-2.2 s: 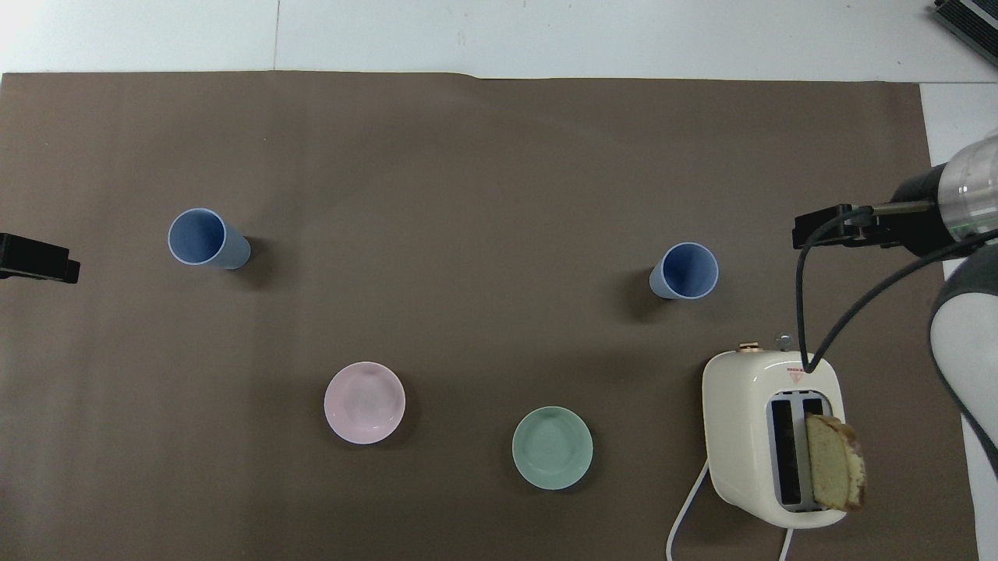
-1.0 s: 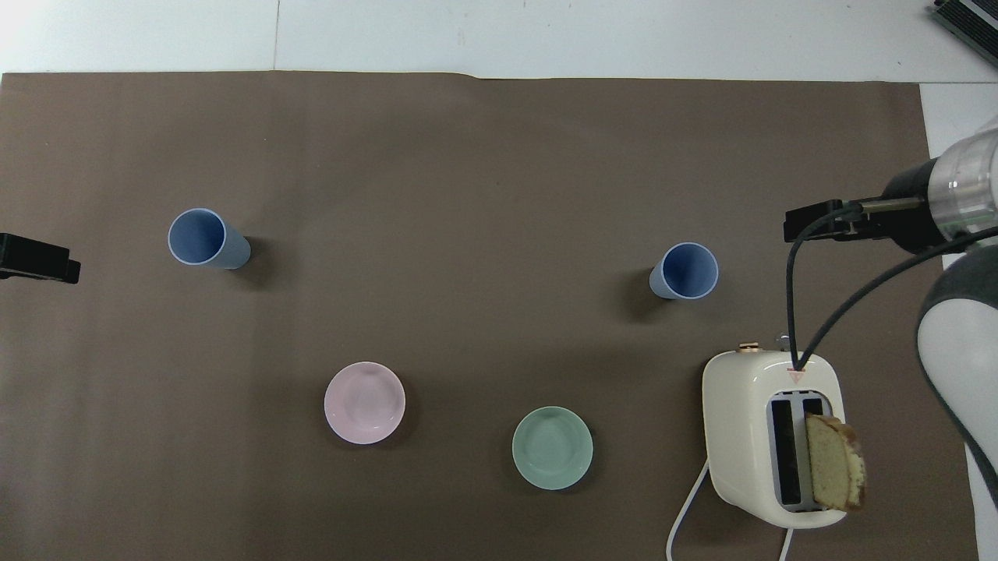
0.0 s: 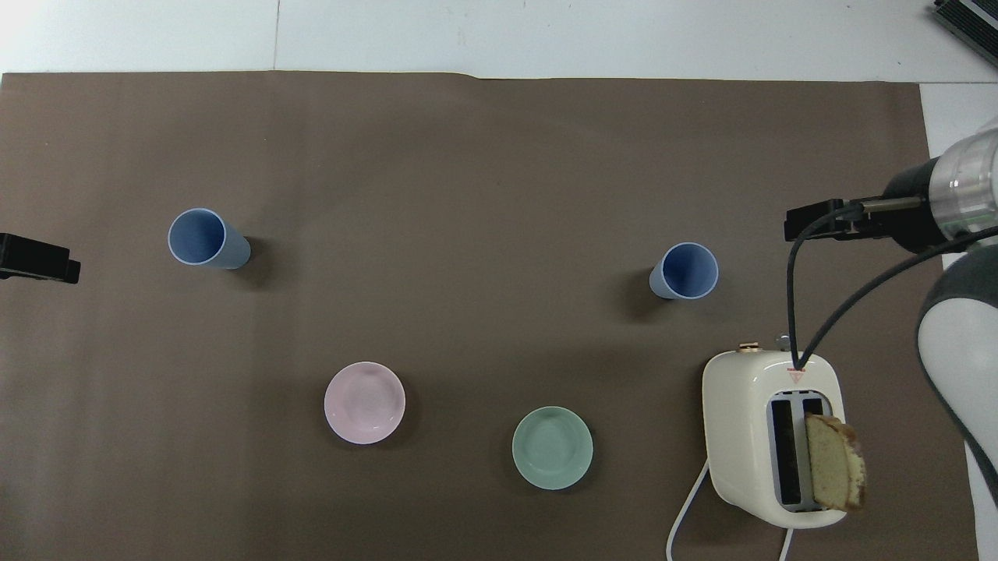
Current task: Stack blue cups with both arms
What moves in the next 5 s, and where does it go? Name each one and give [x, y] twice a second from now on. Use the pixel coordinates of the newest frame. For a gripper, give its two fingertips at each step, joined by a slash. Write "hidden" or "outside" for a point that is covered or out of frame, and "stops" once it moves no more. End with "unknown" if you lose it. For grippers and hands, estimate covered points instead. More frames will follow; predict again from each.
robot's left gripper: [68, 272]/outside [68, 272]/outside [68, 272]/outside [69, 272]/outside [69, 272]/outside [69, 271]/outside [65, 255]/outside [86, 223]/outside [105, 204]/[26, 196] [147, 219]/[81, 215] [179, 230]/[127, 229]
robot's right gripper: [872, 228]/[791, 231] [872, 226]/[791, 232] [872, 226]/[791, 233] [884, 223]/[803, 229] [885, 224]/[804, 229] [886, 224]/[804, 229] [889, 224]/[808, 229] stops

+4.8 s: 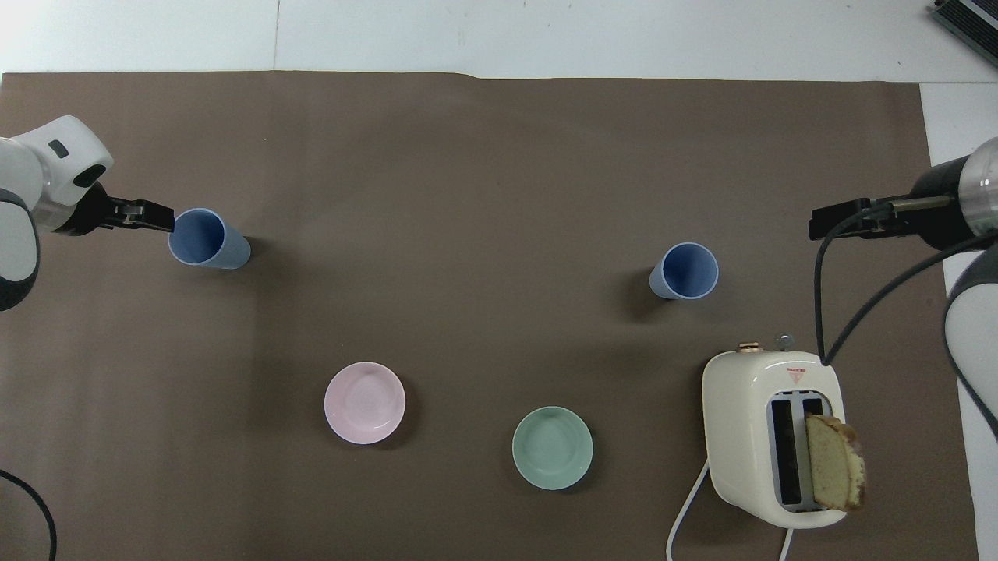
blue cup: [207, 238] [207, 238] [206, 240] [204, 237] [242, 232] [326, 238] [420, 258] [453, 276] stops
robot's left gripper: [164, 223]/[105, 220] [190, 238]/[143, 238] [187, 243]/[167, 244] [183, 240]/[180, 240] [190, 230]/[187, 230] [312, 239]/[309, 239] [409, 261]/[406, 262] [433, 281]/[430, 281] [451, 283]/[404, 287] [381, 260]/[315, 267] [216, 254]/[140, 255]
robot's right gripper: [896, 226]/[815, 230] [896, 226]/[815, 230] [896, 227]/[815, 230] [896, 227]/[815, 231] [906, 227]/[825, 230] [908, 228]/[827, 229] [908, 227]/[827, 230] [910, 232]/[830, 234] [892, 232]/[815, 233] [807, 239]/[742, 244] [761, 264]/[704, 269]

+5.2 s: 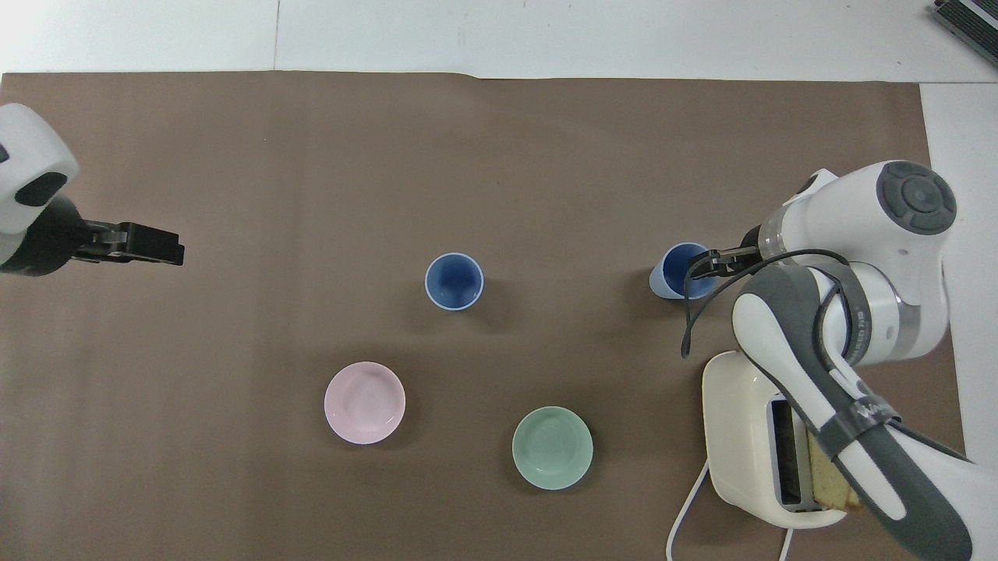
blue cup: [685, 271] [684, 271] [666, 253] [597, 233] [505, 240] [450, 256] [448, 262] [449, 268] [451, 276] stops
robot's left gripper: [172, 254]/[93, 252] [106, 249]/[19, 247] stops
robot's right gripper: [751, 268]/[695, 273] [724, 270]/[695, 273] [691, 250]/[688, 250] [627, 228]/[624, 228] [541, 233]/[538, 233] [479, 264]/[476, 264] [483, 263]/[480, 263] [485, 272]/[482, 272] [480, 278]/[477, 278] [498, 277]/[455, 275] [553, 236]/[487, 233]

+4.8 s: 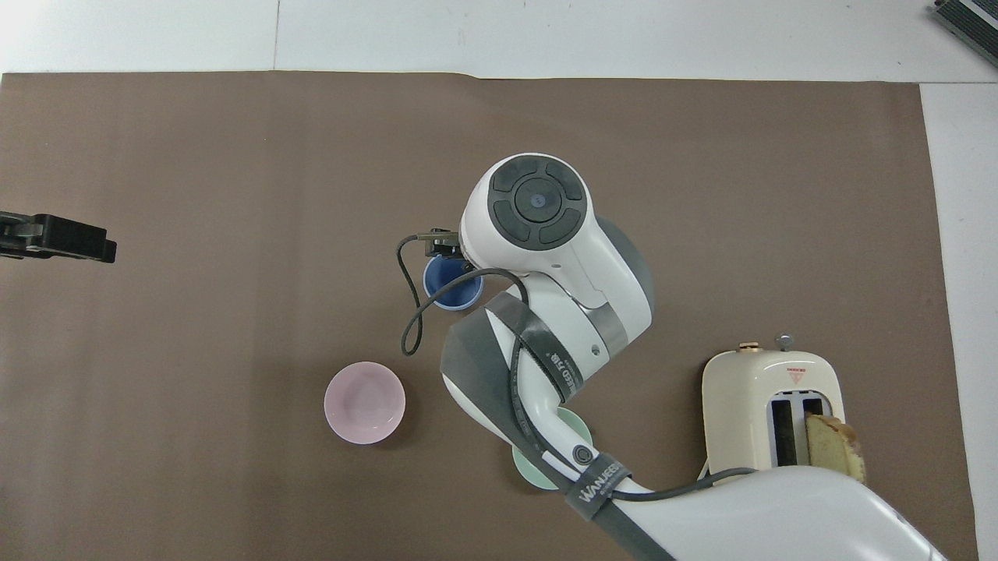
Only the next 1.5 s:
robot's right gripper: [515, 258]/[451, 254] [600, 224]/[531, 226] [674, 205]/[599, 210] [736, 191]/[658, 193]

